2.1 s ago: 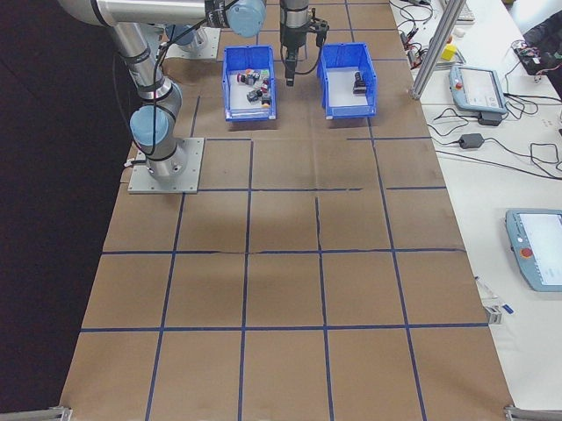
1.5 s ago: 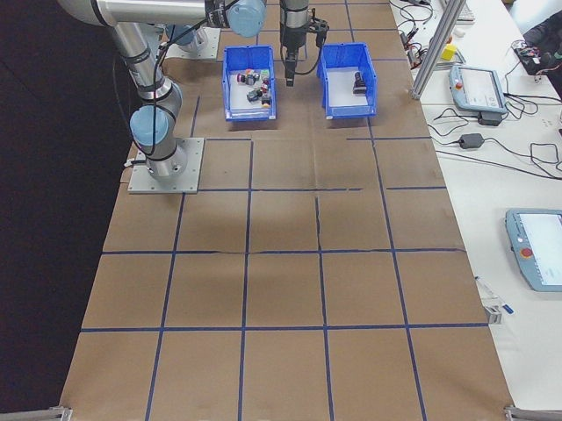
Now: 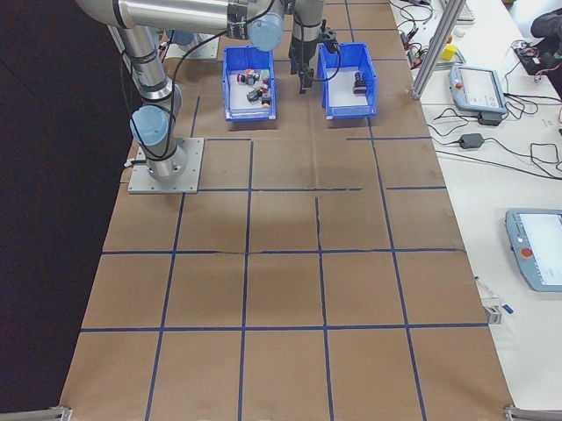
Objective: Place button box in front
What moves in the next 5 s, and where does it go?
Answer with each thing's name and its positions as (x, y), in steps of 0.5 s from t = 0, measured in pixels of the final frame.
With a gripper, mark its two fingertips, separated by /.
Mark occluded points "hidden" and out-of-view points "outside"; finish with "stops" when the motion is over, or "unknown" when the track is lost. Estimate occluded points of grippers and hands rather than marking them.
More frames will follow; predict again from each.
blue bin with colored buttons: (249, 83) (249, 83) (249, 83) (249, 83) (249, 83) (249, 83) (249, 83) (249, 83) (249, 83) (261, 81) (282, 79)
blue bin with black part: (348, 81) (348, 81) (348, 81) (348, 81) (348, 81) (348, 81) (349, 80) (352, 82) (361, 98) (359, 113) (349, 126)
robot's left gripper: outside outside (240, 10)/(258, 14) (226, 40)/(246, 41) (215, 55)/(236, 54) (214, 65)/(234, 64) (213, 71)/(233, 71) (220, 75)/(234, 75) (227, 75)/(233, 75) (233, 75)/(233, 75) (246, 66)/(246, 66)
robot's right gripper: (294, 75)/(302, 93) (302, 76)/(321, 89) (306, 67)/(329, 72) (311, 60)/(334, 62) (316, 62)/(338, 63) (312, 71)/(331, 71) (321, 72)/(327, 72) (328, 67)/(330, 67) (336, 81)/(338, 81) (333, 105)/(336, 105) (323, 121)/(326, 122)

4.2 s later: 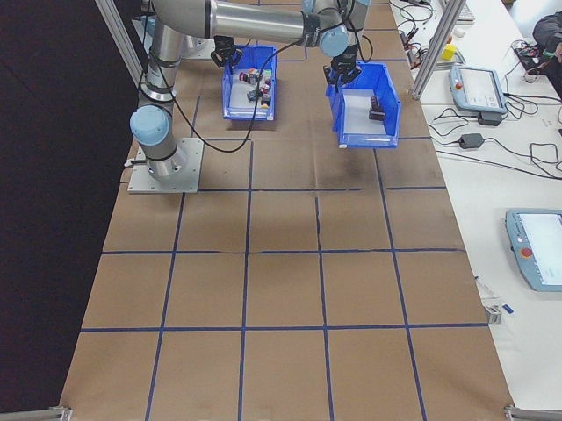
blue bin with colored buttons: (249, 82) (270, 80) (291, 78) (312, 76) (331, 77) (350, 80) (350, 82) (348, 84) (346, 86) stops
blue bin with black part: (364, 105) (354, 119) (345, 132) (335, 145) (333, 148) (332, 149) (329, 148) (325, 147) (313, 146) (300, 145) (291, 138)
robot's left gripper: (230, 75)/(232, 75) (236, 73)/(236, 73) (258, 60)/(258, 60) (290, 59)/(290, 59) (321, 72)/(321, 72) (328, 76)/(328, 76) (323, 81)/(323, 81) (322, 81)/(322, 81) (322, 79)/(322, 79) (313, 75)/(328, 72) (301, 52)/(322, 53)
robot's right gripper: (336, 92)/(339, 92) (329, 112)/(332, 113) (316, 125)/(319, 126) (303, 129)/(306, 130) (300, 133)/(303, 133) (300, 133)/(303, 133) (298, 133)/(302, 133) (294, 132)/(297, 132) (282, 131)/(285, 131) (270, 130)/(273, 130) (259, 126)/(262, 126)

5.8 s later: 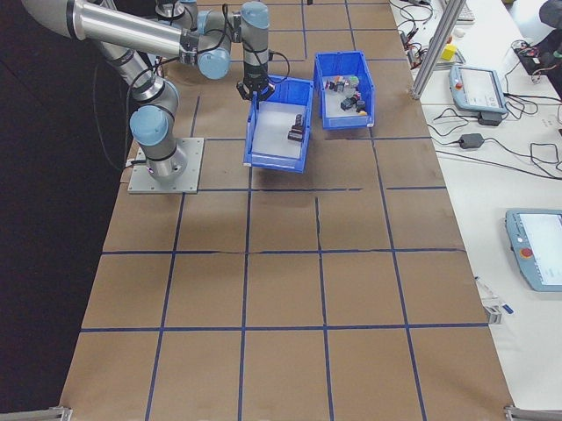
blue bin with black part: (279, 125) (274, 110) (271, 100) (269, 92) (268, 93) (266, 98) stops
robot's left gripper: outside/(309, 4) outside outside outside outside outside outside outside outside outside outside
robot's right gripper: (255, 108)/(258, 108) (250, 95)/(253, 96) (250, 85)/(253, 85) (248, 83)/(250, 82) (246, 83)/(249, 83) (237, 82)/(252, 82) (241, 77)/(263, 77) (251, 75)/(273, 79) (266, 77)/(284, 86) (280, 74)/(287, 89) (297, 67)/(296, 84)

